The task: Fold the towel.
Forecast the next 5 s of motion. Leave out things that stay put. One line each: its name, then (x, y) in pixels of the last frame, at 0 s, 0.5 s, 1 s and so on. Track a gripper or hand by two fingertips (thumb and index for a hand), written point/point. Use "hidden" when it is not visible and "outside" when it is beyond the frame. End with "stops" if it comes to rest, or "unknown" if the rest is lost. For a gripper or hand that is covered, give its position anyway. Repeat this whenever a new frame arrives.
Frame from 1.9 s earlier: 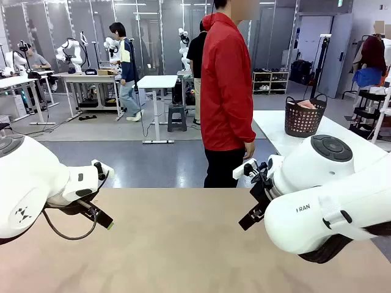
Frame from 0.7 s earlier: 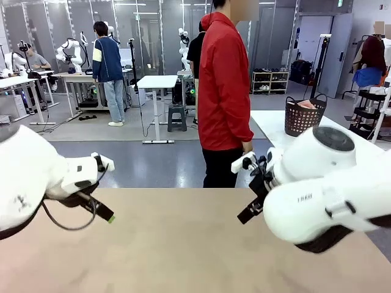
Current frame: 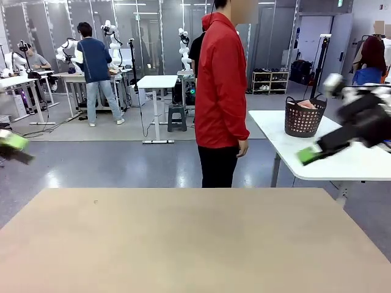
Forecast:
black perforated basket: (304, 118) (304, 118) (304, 118) (304, 118) (299, 116) (266, 120) (269, 144) (272, 168) (279, 179) (283, 184) (284, 184)
pink towel: (305, 115) (305, 115) (305, 115) (305, 115) (300, 113) (266, 117) (269, 139) (272, 161) (279, 175) (283, 184) (251, 122)
hand on the left: (246, 151)/(238, 157) (244, 148)/(236, 154) (252, 143)/(246, 149) (301, 104)/(305, 112) (293, 107)/(296, 117) (257, 107)/(263, 115) (251, 123)/(255, 137) (244, 138)/(247, 158) (266, 160)/(270, 173) (290, 170)/(290, 180) (210, 95)/(212, 103)
hand on the right: outside outside outside outside (261, 111)/(260, 116) (260, 101)/(268, 103) (270, 118)/(280, 121) (281, 136)/(292, 140) (291, 145)/(305, 150) (296, 150)/(315, 156) (295, 149)/(312, 155)
robot's left gripper: (31, 150)/(37, 162) outside outside stops
robot's right gripper: (298, 165)/(294, 161) (367, 175)/(374, 160) (374, 179)/(380, 162) stops

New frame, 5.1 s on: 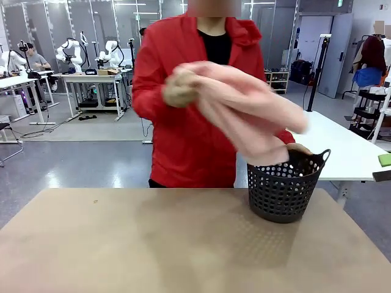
pink towel: (244, 110) (154, 224) (156, 212) (162, 177) (165, 177) (159, 196) (161, 180) (165, 181) (169, 182) stops
hand on the left: (194, 79)/(197, 88) (153, 166)/(149, 183) (171, 116)/(170, 123) (136, 96)/(130, 106) (115, 111)/(117, 118) (92, 143)/(98, 152) (86, 121)/(91, 131) (99, 122)/(98, 133) (104, 123)/(101, 134) stops
hand on the right: (295, 149)/(312, 155) (266, 123)/(285, 127) (187, 156)/(186, 172) (218, 125)/(218, 131) (222, 114)/(219, 121) (224, 156)/(219, 164) (239, 125)/(233, 134) (241, 124)/(238, 134) (247, 124)/(244, 134) (251, 124)/(249, 134) (251, 124)/(249, 134)
robot's left gripper: outside outside outside outside outside outside outside outside outside outside (6, 150)/(25, 128)
robot's right gripper: (376, 179)/(382, 162) (376, 179)/(382, 162) (376, 179)/(382, 162) (376, 179)/(382, 162) (376, 179)/(382, 162) (376, 179)/(382, 162) (375, 179)/(381, 162) (375, 179)/(381, 162) (372, 145)/(376, 142) (335, 97)/(337, 119) (295, 89)/(301, 122)

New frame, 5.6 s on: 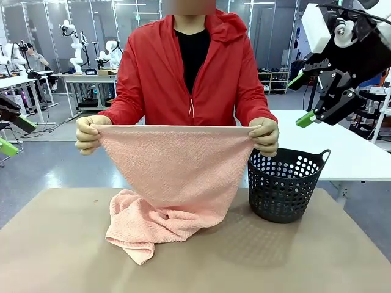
pink towel: (171, 182) (171, 181) (171, 180) (171, 179) (171, 179) (171, 179) (171, 178) (171, 178) (171, 178) (171, 178) (175, 170)
hand on the left: (104, 123)/(100, 134) (104, 121)/(100, 133) (103, 119)/(100, 131) (103, 118)/(99, 130) (102, 118)/(99, 130) (100, 118)/(98, 129) (100, 117)/(98, 128) (100, 116)/(97, 128) (99, 115)/(97, 128) outside outside
hand on the right: (250, 124)/(249, 134) (251, 123)/(249, 133) (251, 122)/(249, 131) (252, 121)/(249, 130) (253, 119)/(250, 128) (253, 118)/(250, 126) (253, 117)/(250, 125) (253, 115)/(253, 123) (253, 112)/(258, 122) outside outside
robot's left gripper: (16, 153)/(34, 131) (37, 131)/(51, 106) (79, 119)/(89, 96) (106, 125)/(113, 105) (116, 141)/(122, 122) (124, 145)/(125, 141) (126, 146)/(127, 142) (125, 145)/(125, 145) stops
robot's right gripper: (292, 91)/(299, 124) (272, 93)/(282, 124) (249, 89)/(257, 115) (240, 94)/(247, 118) (228, 117)/(235, 139) (226, 138)/(226, 140) stops

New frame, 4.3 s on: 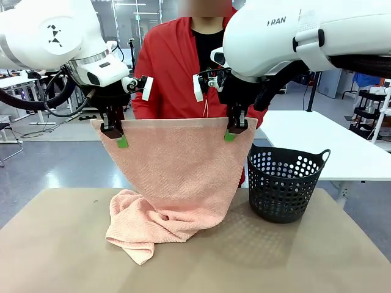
pink towel: (171, 178) (171, 178) (182, 159) (173, 164) (174, 174) (174, 178) (174, 178) (174, 178) (175, 172) (175, 163) (175, 163)
hand on the left: outside outside (186, 105)/(185, 115) outside outside outside outside outside (101, 106)/(101, 114) outside outside
hand on the right: outside outside outside outside outside outside outside (206, 112)/(199, 118) (215, 96)/(217, 106) (238, 103)/(240, 113) (245, 110)/(245, 119)

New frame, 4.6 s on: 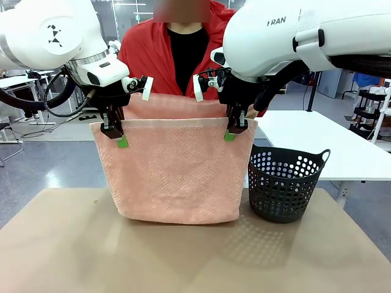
hand on the left: outside outside (99, 116)/(100, 127) (101, 120)/(101, 128) (102, 117)/(102, 125) (101, 113)/(102, 121) (99, 109)/(100, 116) (97, 106)/(99, 112) (98, 101)/(98, 110) stops
hand on the right: (243, 106)/(244, 115) (245, 111)/(245, 120) (247, 116)/(245, 124) (247, 118)/(245, 125) (248, 114)/(245, 122) (248, 112)/(245, 120) (248, 110)/(244, 119) (249, 109)/(243, 117) (249, 106)/(244, 114) stops
robot's left gripper: (125, 146)/(125, 146) (125, 146)/(125, 146) (125, 146)/(125, 146) (125, 146)/(125, 146) (122, 151)/(126, 137) (119, 131)/(123, 112) (114, 113)/(116, 89) (117, 115)/(120, 92) (123, 132)/(126, 118) (122, 135)/(124, 128) (123, 130)/(123, 129)
robot's right gripper: (228, 140)/(228, 140) (228, 140)/(228, 140) (228, 140)/(228, 140) (228, 140)/(228, 140) (227, 132)/(229, 144) (227, 109)/(230, 126) (224, 86)/(229, 113) (223, 94)/(228, 118) (224, 111)/(227, 128) (223, 121)/(225, 130) (224, 125)/(224, 126)

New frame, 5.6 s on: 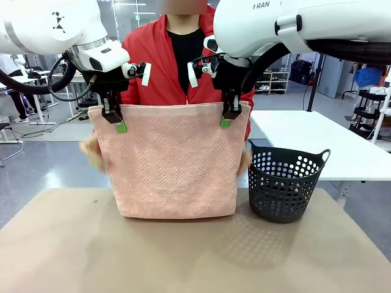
pink towel: (173, 159) (173, 159) (172, 156) (171, 150) (171, 138) (171, 139) (171, 142) (171, 142) (171, 140) (170, 141) (167, 149)
hand on the left: (101, 145)/(104, 162) (116, 187)/(116, 197) (110, 173)/(111, 183) (101, 144)/(102, 154) (99, 105)/(96, 114) (95, 103)/(93, 114) (95, 108)/(95, 119) (100, 110)/(102, 118) (102, 107)/(105, 115) (105, 112)/(107, 119) (111, 127)/(108, 136)
hand on the right: (244, 153)/(239, 167) (238, 184)/(236, 195) outside outside (244, 98)/(249, 109) (245, 103)/(244, 114) (245, 107)/(240, 117) (242, 107)/(238, 115) (242, 108)/(237, 114) (237, 114)/(232, 121) (225, 128)/(220, 139)
robot's left gripper: (124, 131)/(124, 130) (124, 131)/(124, 130) (124, 131)/(124, 130) (124, 131)/(124, 130) (124, 131)/(124, 130) (124, 131)/(124, 130) (124, 131)/(124, 130) (124, 131)/(124, 130) (123, 131)/(124, 121) (106, 102)/(101, 87) (53, 80)/(31, 68)
robot's right gripper: (223, 126)/(224, 127) (223, 126)/(224, 127) (223, 126)/(224, 127) (223, 126)/(224, 127) (223, 126)/(224, 127) (223, 126)/(224, 127) (223, 126)/(223, 127) (223, 126)/(223, 127) (223, 115)/(226, 131) (240, 84)/(239, 102) (297, 69)/(277, 80)

